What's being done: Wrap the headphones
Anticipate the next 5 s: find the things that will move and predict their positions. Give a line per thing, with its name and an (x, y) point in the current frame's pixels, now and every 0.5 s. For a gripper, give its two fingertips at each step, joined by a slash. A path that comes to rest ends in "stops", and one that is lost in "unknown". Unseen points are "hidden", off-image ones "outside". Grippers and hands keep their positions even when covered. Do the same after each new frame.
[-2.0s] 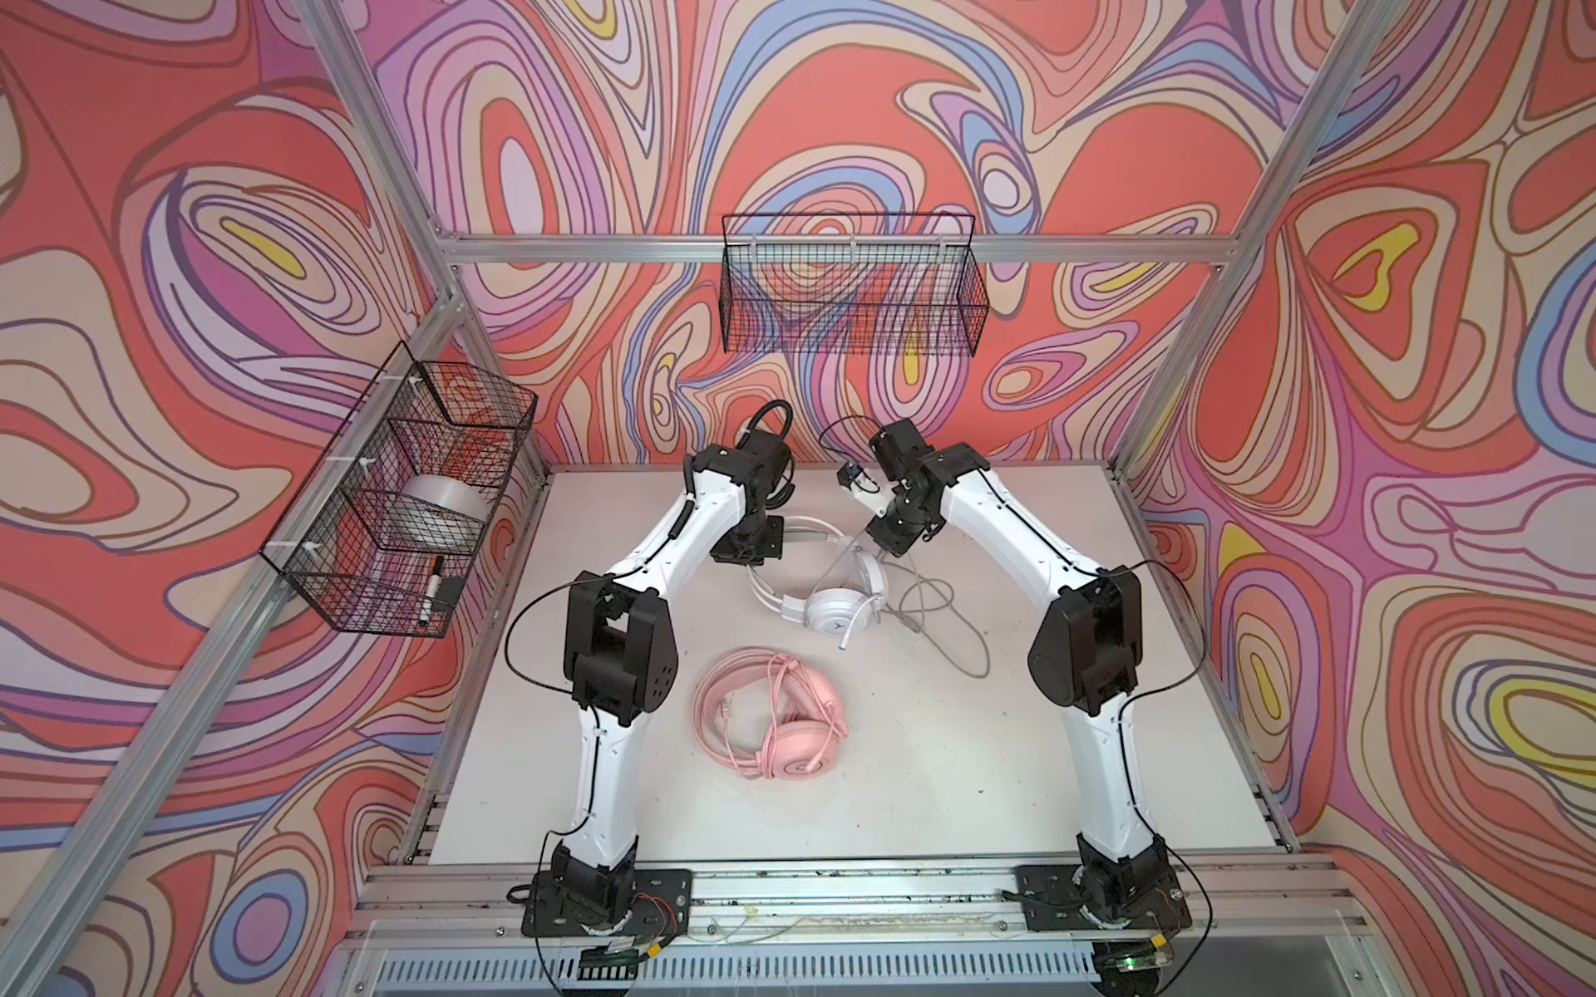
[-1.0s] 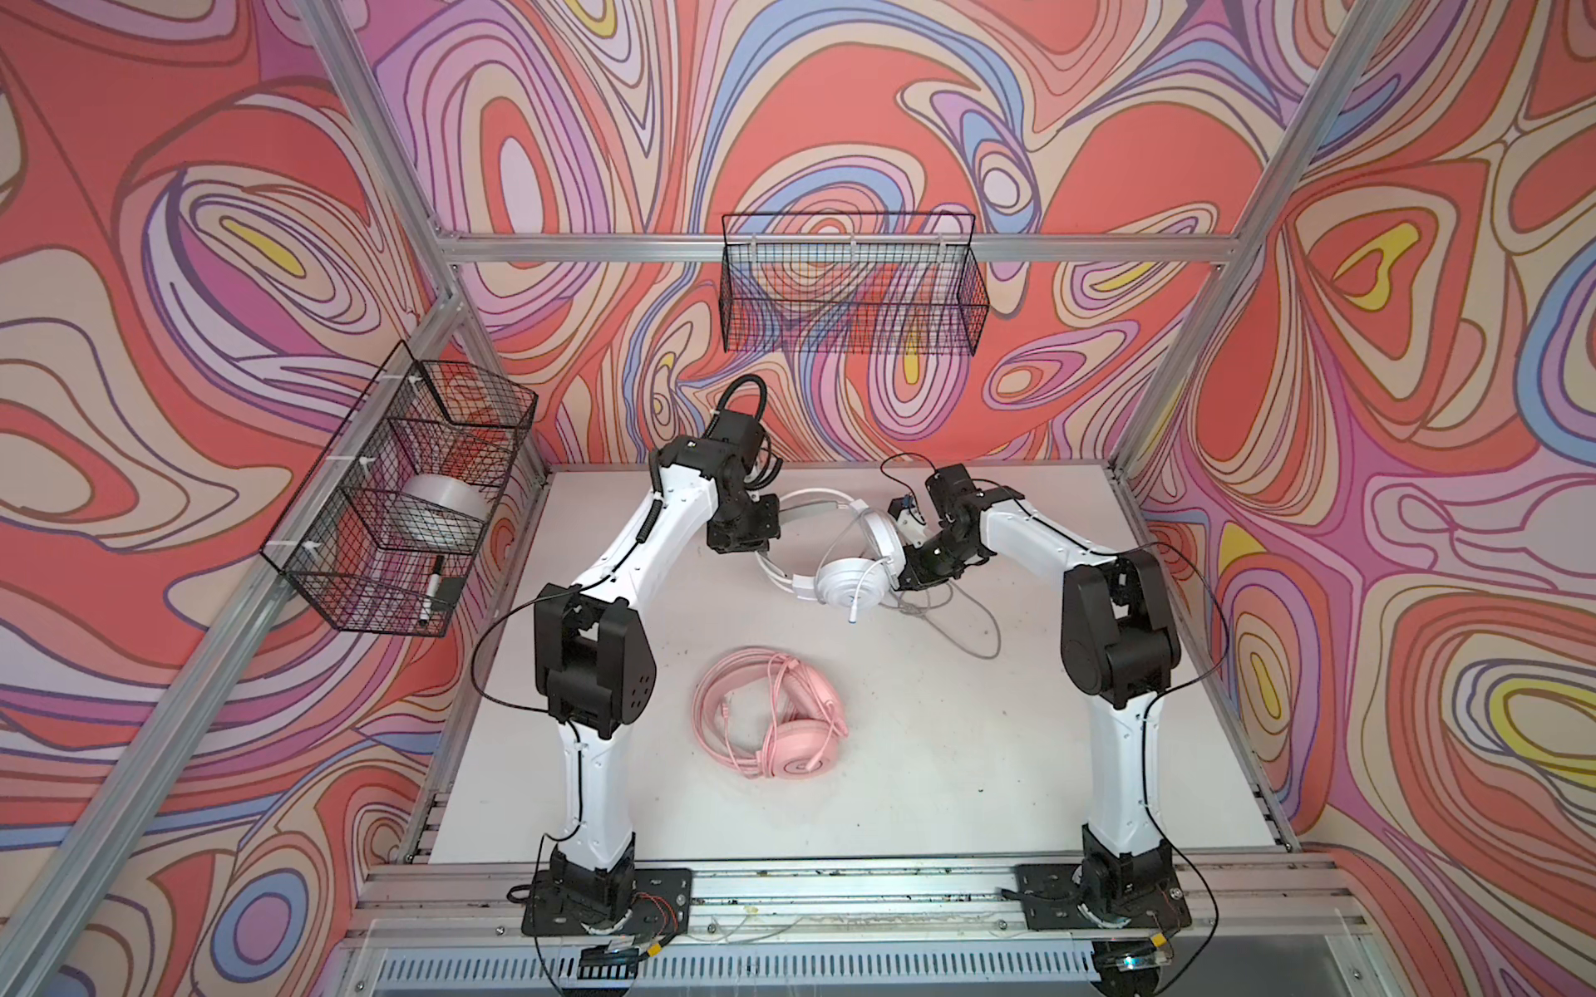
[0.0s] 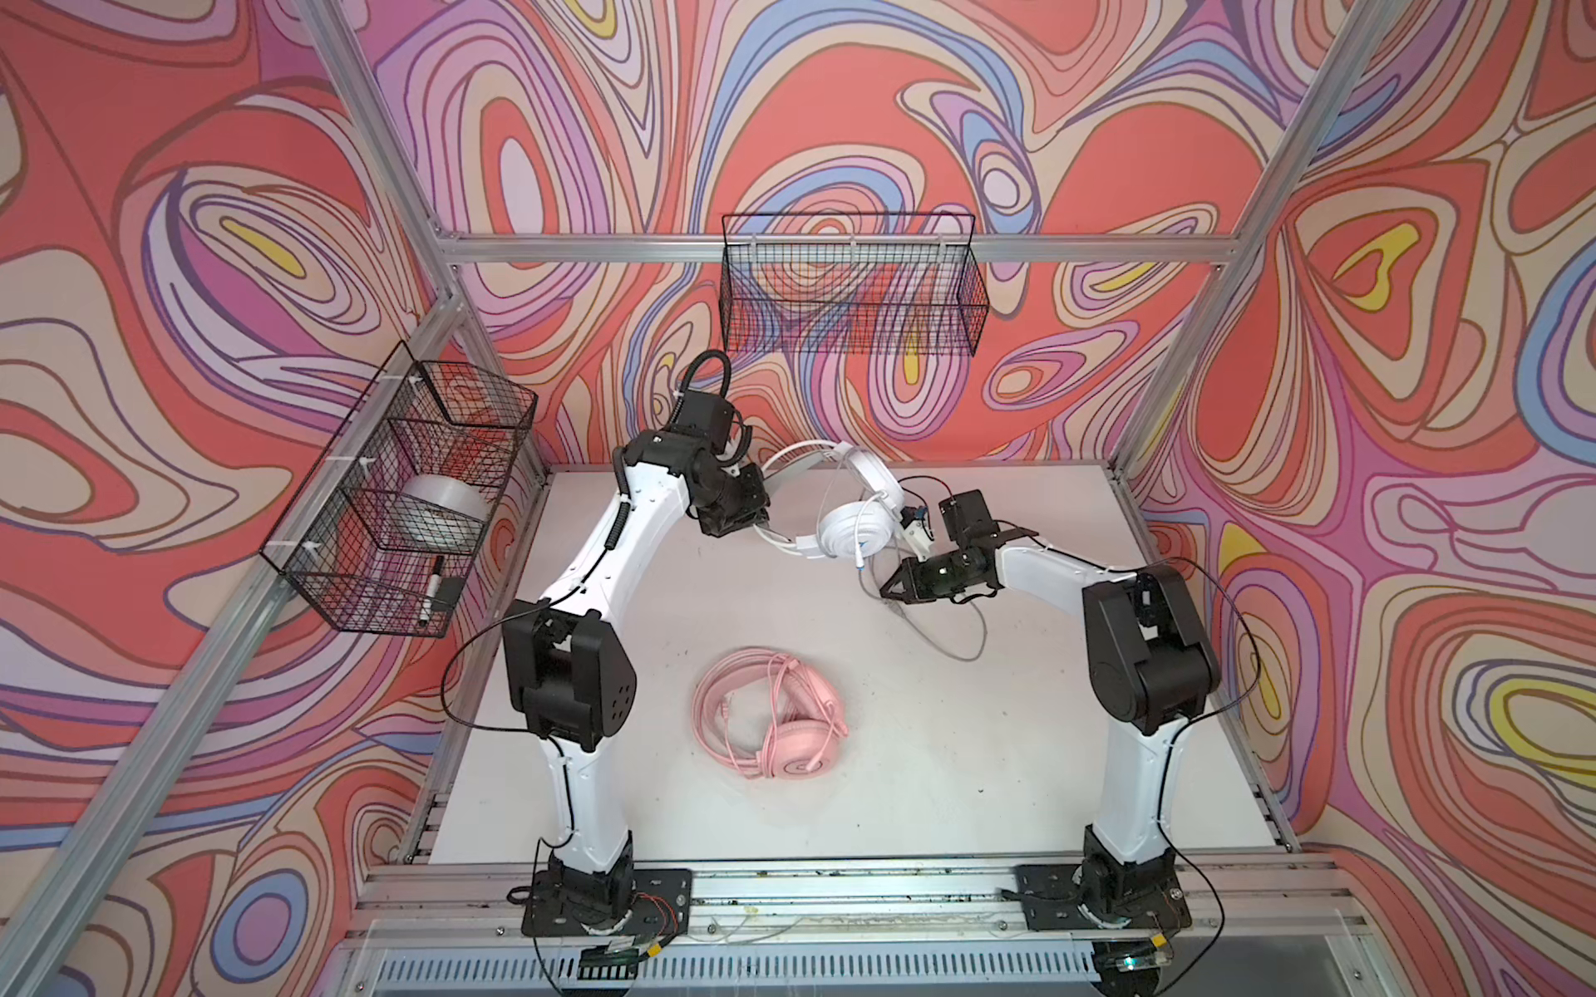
white headphones: (838, 506) (828, 500) (830, 496) (829, 494) (822, 495) (808, 509) (802, 527) (805, 542) (813, 556) (824, 563) (831, 560)
robot's left gripper: (764, 519)/(767, 517) (753, 518)/(756, 517) (758, 515)/(761, 513) (758, 516)/(761, 515) (750, 516)/(752, 515) (730, 528)/(733, 527) (723, 541)/(726, 540) (729, 544)/(732, 543) (736, 551)/(739, 550) (749, 556)/(752, 556) (763, 550)/(766, 549)
robot's right gripper: (883, 592)/(884, 592) (941, 548)/(942, 548) (986, 550)/(987, 550) (949, 590)/(951, 590) (938, 595)/(939, 594) (920, 597)/(921, 596) (904, 574)/(905, 573) (864, 593)/(865, 592) (859, 547)/(860, 546) (887, 510)/(888, 509) (914, 527)/(915, 527)

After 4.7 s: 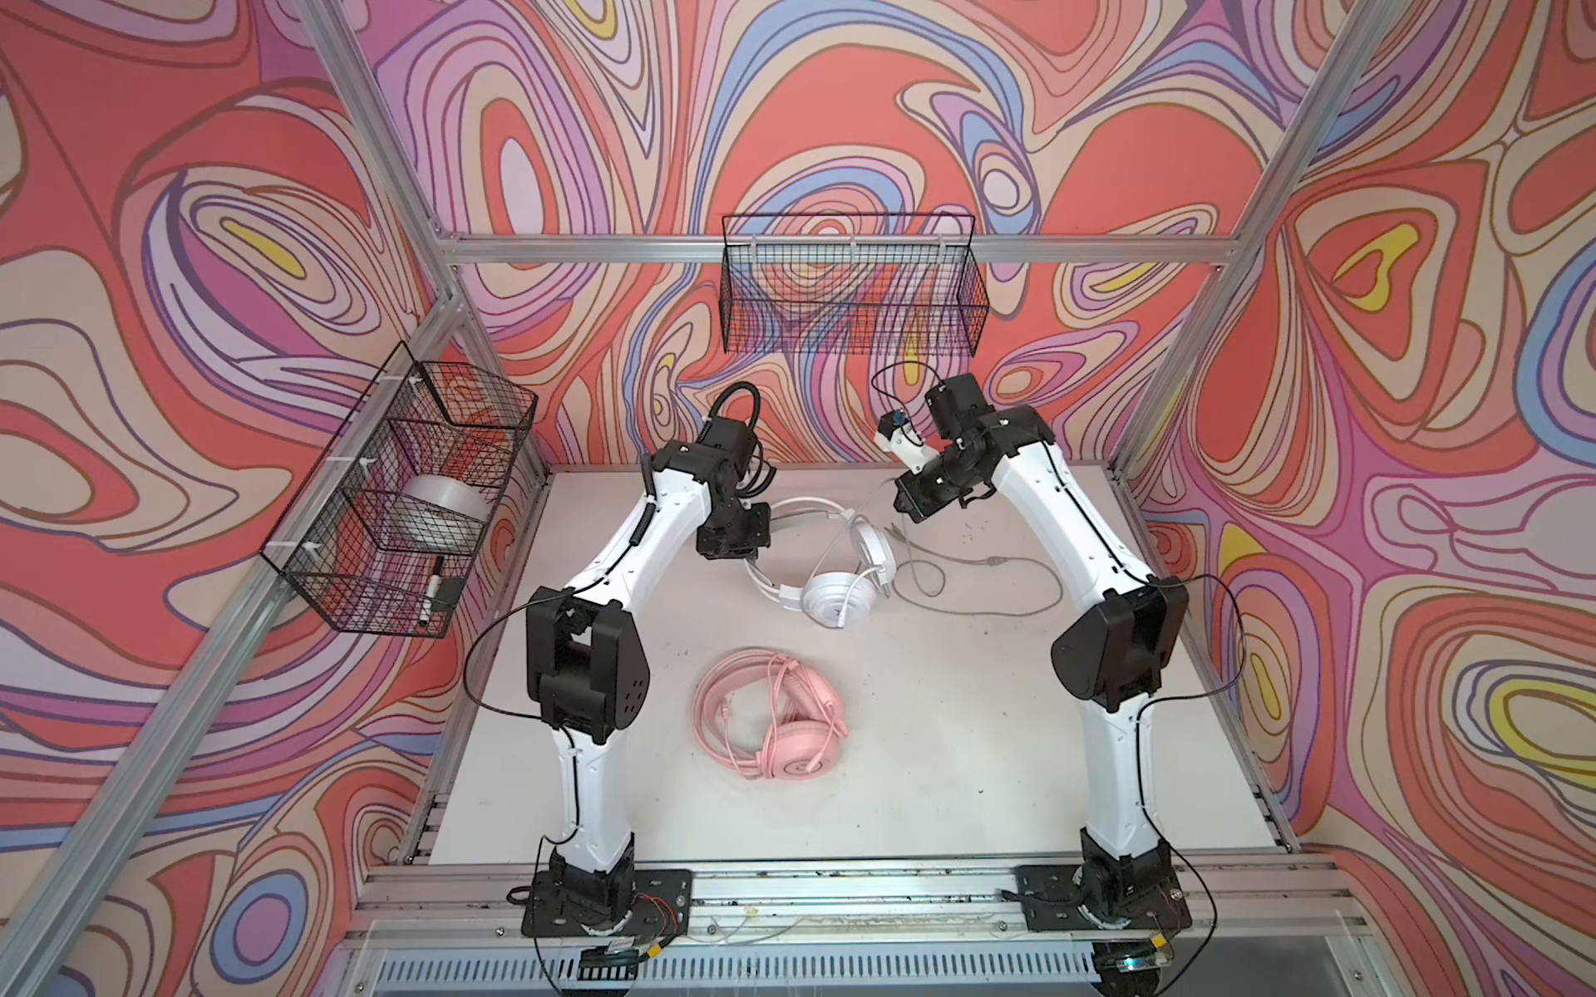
white headphones: (828, 566) (833, 557) (834, 542) (833, 525) (833, 508) (829, 469) (819, 453) (807, 456) (797, 468) (789, 476) (793, 489)
robot's left gripper: (754, 555)/(757, 555) (770, 551)/(773, 551) (758, 539)/(760, 538) (766, 535)/(768, 533) (764, 519)/(766, 517) (766, 494)/(768, 492) (753, 488)/(755, 486) (742, 495)/(744, 492) (730, 509)/(732, 507) stops
robot's right gripper: (900, 506)/(901, 505) (907, 546)/(909, 546) (903, 580)/(905, 580) (895, 599)/(905, 600) (900, 613)/(911, 613) (901, 620)/(913, 620) (902, 630)/(914, 630) (910, 644)/(915, 644) (891, 655)/(893, 655) (875, 661)/(877, 660) (859, 682)/(860, 681)

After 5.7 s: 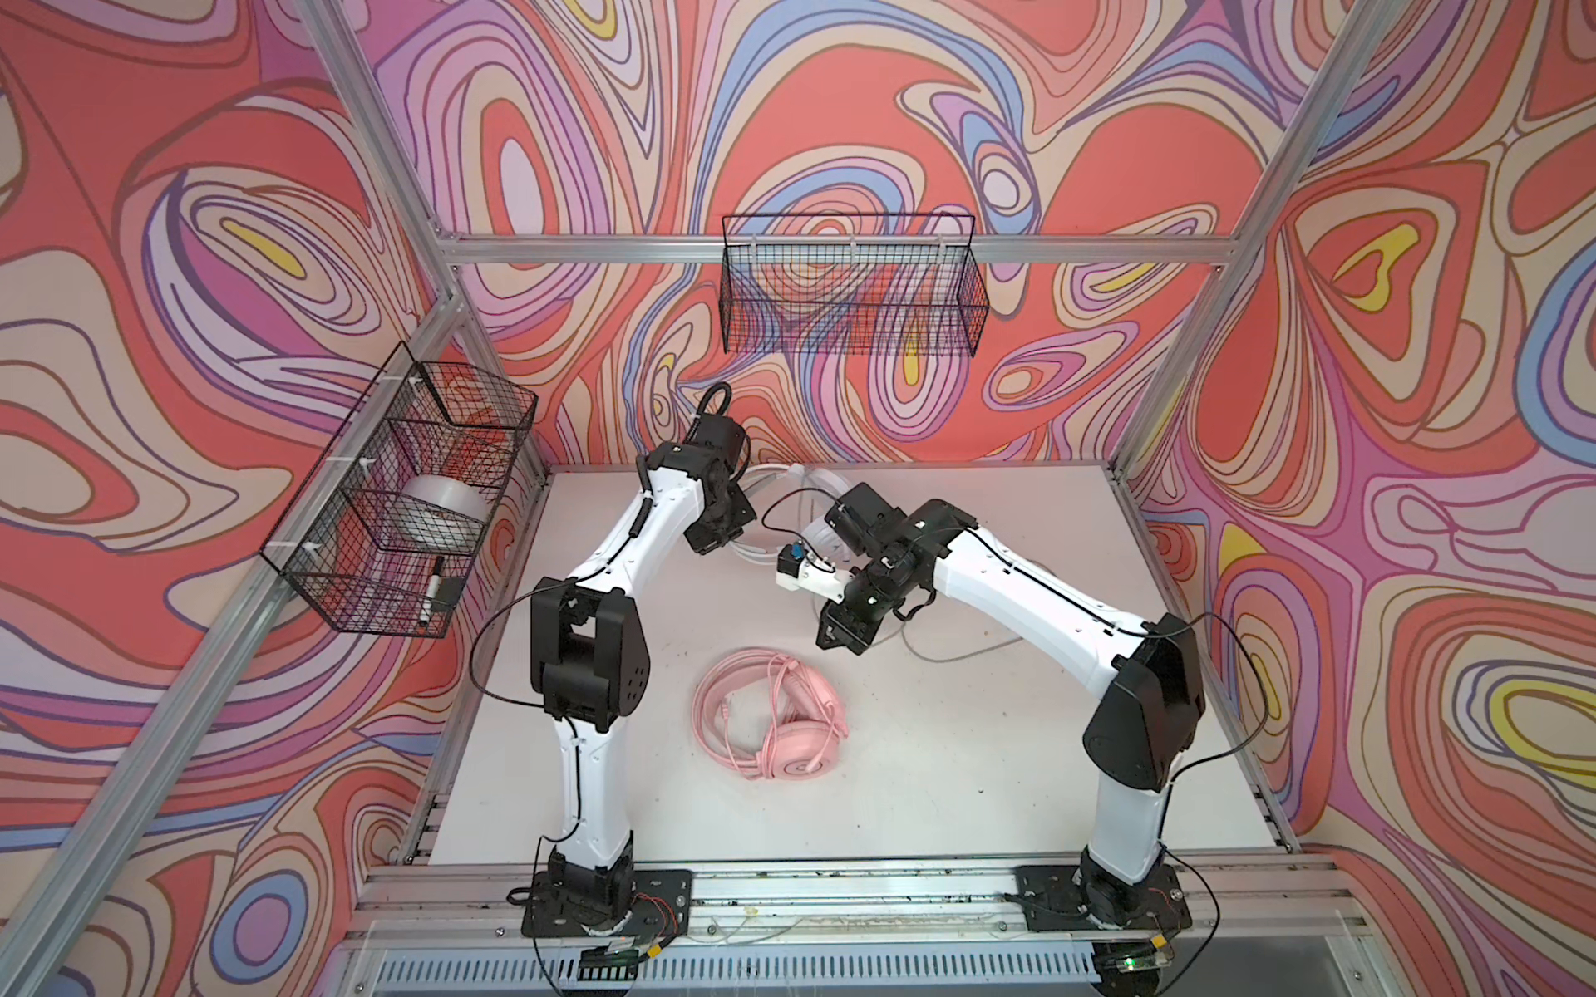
white headphones: (803, 513) (805, 541) (806, 556) (807, 556) (806, 548) (806, 546) (806, 548) (812, 563) (818, 574) stops
robot's left gripper: (726, 537)/(729, 536) (726, 556)/(729, 555) (730, 559)/(733, 558) (739, 560)/(741, 559) (751, 558)/(754, 557) (770, 552)/(773, 551) (775, 557)/(777, 556) (757, 571)/(760, 569) stops
robot's right gripper: (822, 644)/(822, 643) (813, 597)/(814, 596) (827, 569)/(828, 567) (830, 567)/(830, 565) (802, 583)/(803, 582) (798, 593)/(799, 591) (798, 606)/(798, 604) (801, 581)/(801, 580) (840, 553)/(841, 552) (864, 537)/(865, 535) (873, 546)/(877, 544)

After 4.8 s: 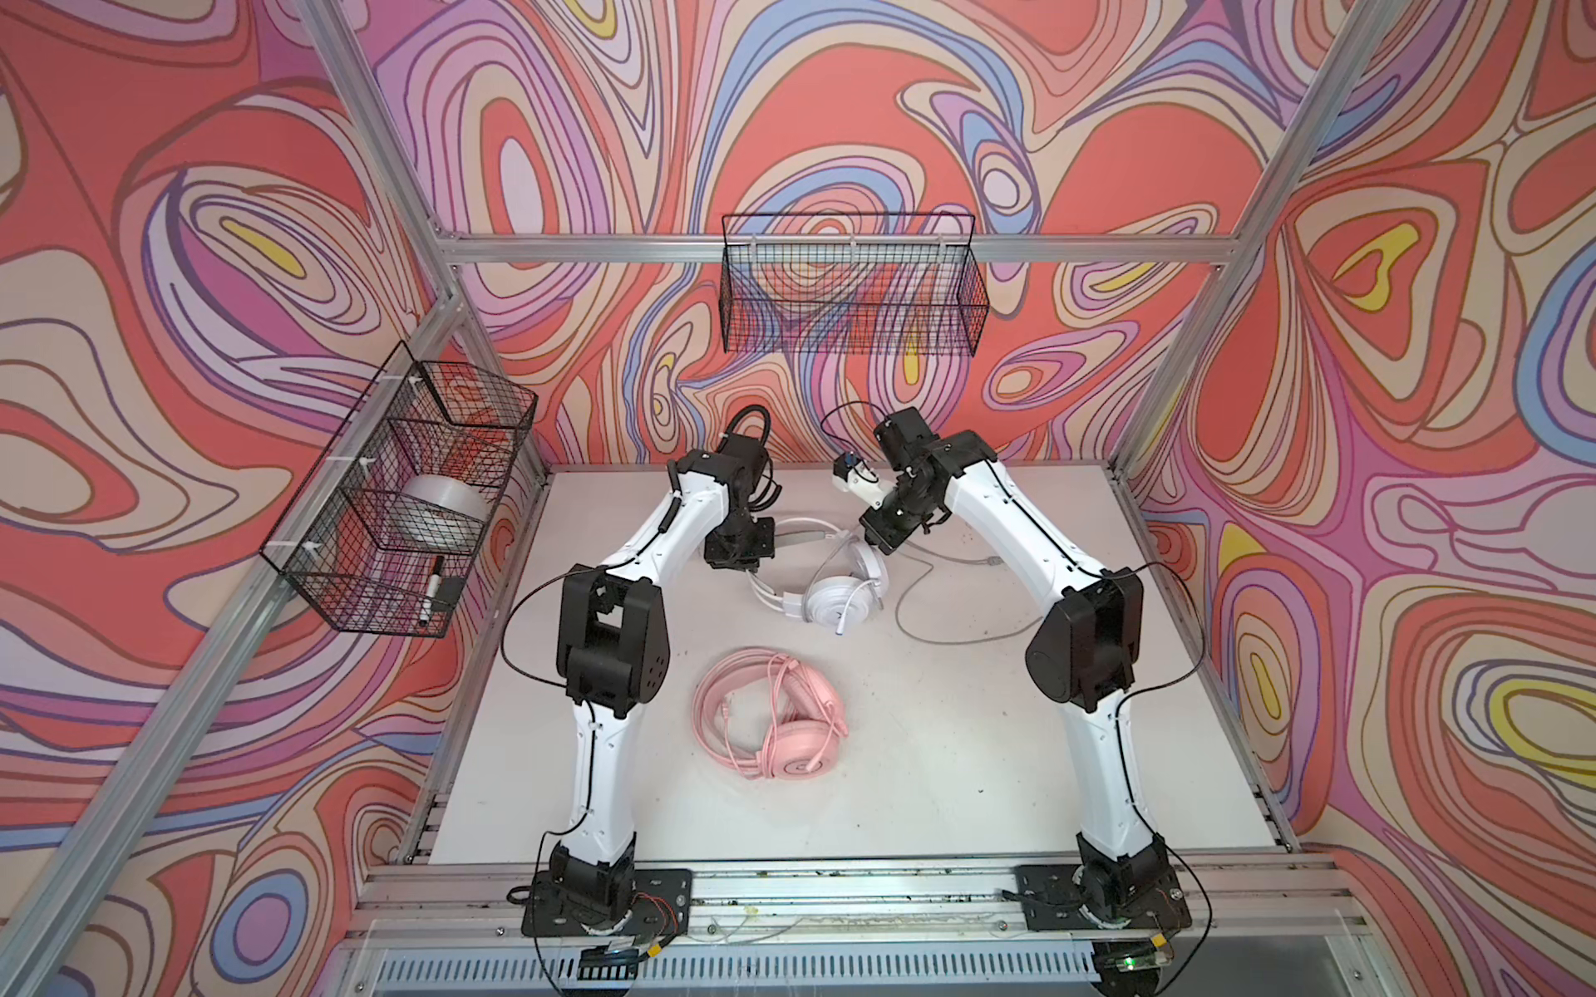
white headphones: (825, 581) (830, 578) (835, 568) (838, 541) (833, 513) (812, 480) (792, 467) (785, 475) (784, 484) (809, 509) (816, 535)
robot's left gripper: (754, 570)/(757, 570) (760, 568)/(763, 568) (766, 561)/(769, 560) (769, 544)/(772, 543) (767, 529)/(770, 528) (745, 496)/(748, 494) (721, 491)/(723, 489) (715, 506)/(718, 504) (711, 512)/(713, 510) (747, 533)/(750, 532) (751, 545)/(753, 544)
robot's right gripper: (871, 539)/(872, 538) (884, 558)/(897, 551) (889, 580)/(910, 575) (882, 597)/(903, 596) (876, 614)/(892, 614) (883, 628)/(895, 627) (892, 641)/(901, 640) (901, 652)/(902, 652) (875, 651)/(876, 651) (867, 613)/(867, 612) (873, 589)/(874, 587)

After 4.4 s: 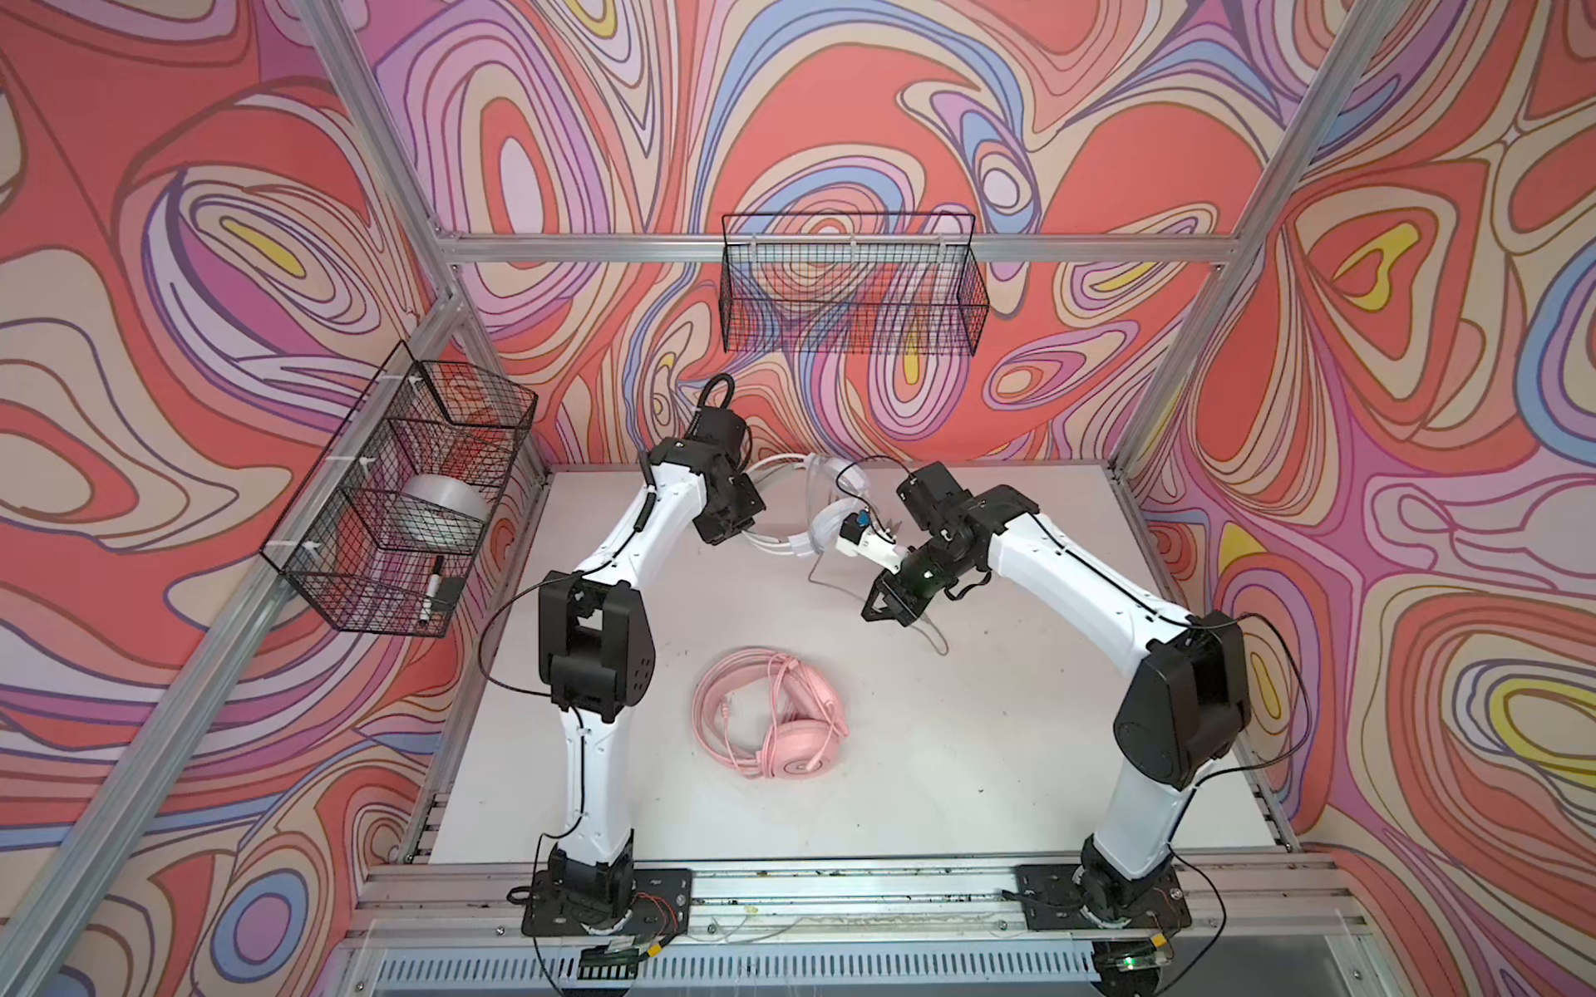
white headphones: (808, 506) (815, 532) (823, 557) (831, 566) (839, 563) (840, 552) (837, 528) (838, 505) (838, 494) (853, 506) (858, 508)
robot's left gripper: (743, 528)/(745, 526) (751, 546)/(754, 545) (753, 548)/(756, 548) (762, 552)/(765, 552) (771, 561)/(774, 561) (771, 547)/(774, 546) (767, 538)/(770, 537) (775, 521)/(777, 519) (775, 517)/(777, 516) (788, 531)/(791, 529) (795, 535)/(797, 533)
robot's right gripper: (866, 616)/(867, 615) (872, 594)/(873, 593) (885, 544)/(887, 543) (893, 532)/(895, 532) (891, 553)/(897, 552) (890, 579)/(899, 579) (884, 596)/(895, 596) (872, 602)/(882, 604) (893, 626)/(894, 626) (938, 596)/(940, 596) (937, 601)/(949, 603)

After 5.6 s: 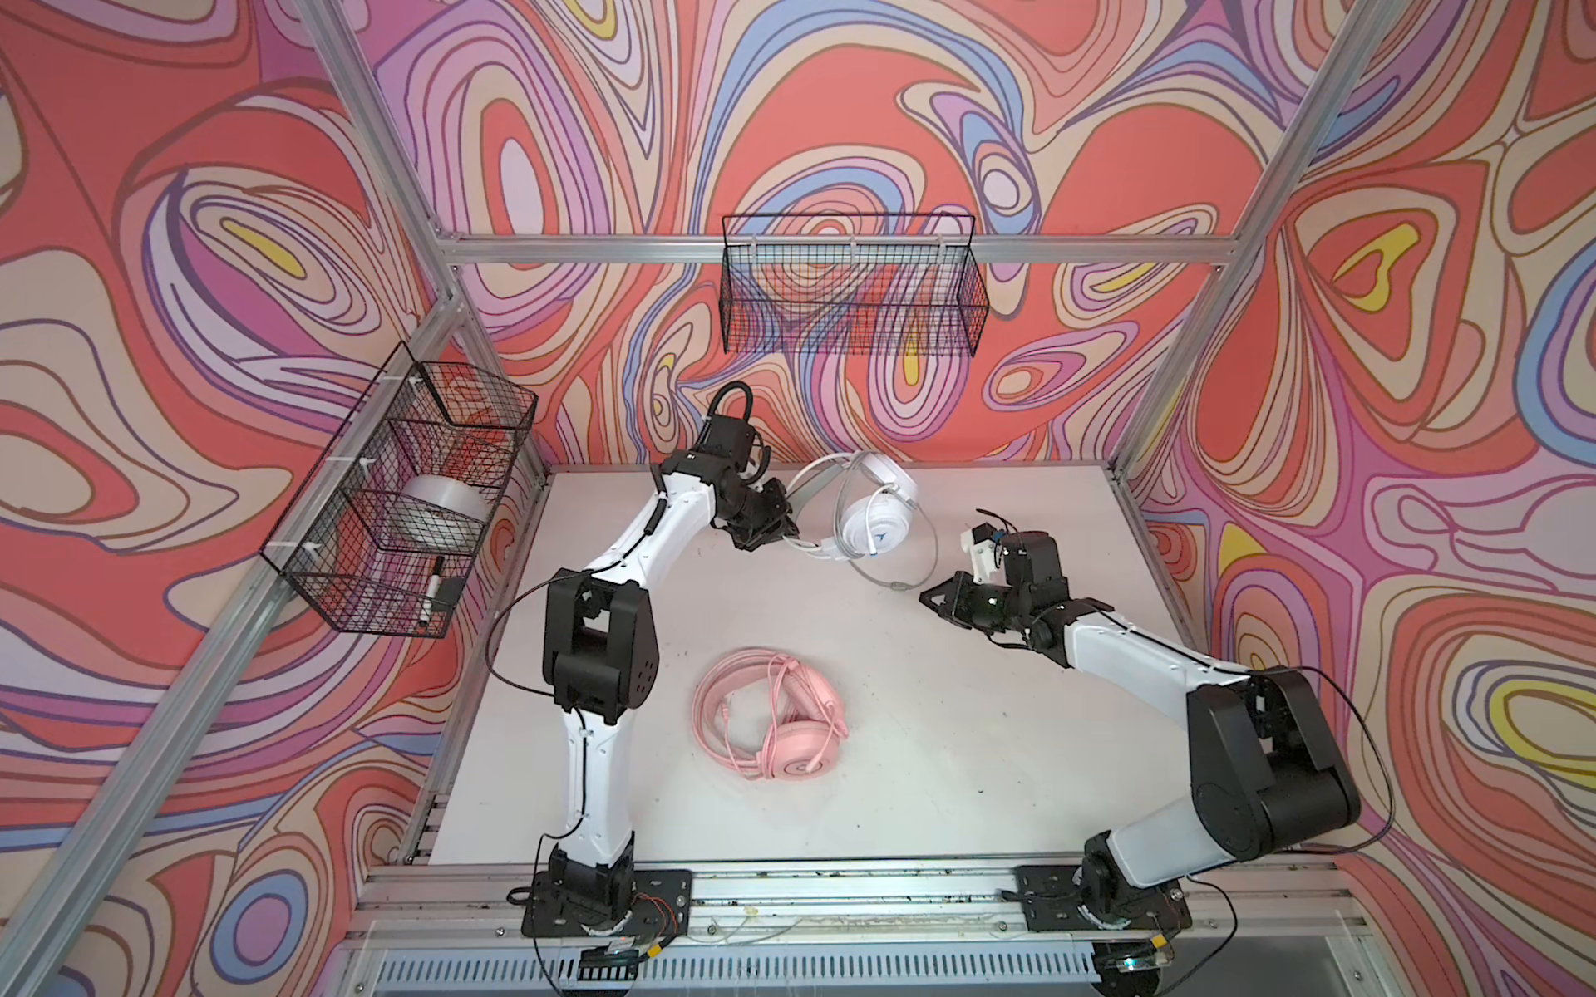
robot's right gripper: (921, 596)/(922, 596) (903, 566)/(903, 567) (886, 564)/(886, 564) (882, 582)/(883, 583) (885, 600)/(885, 601) (942, 634)/(943, 634) (962, 636)/(964, 636) (953, 643)/(981, 643) (954, 711)/(990, 721) (953, 704)/(979, 714) (970, 713)/(974, 714)

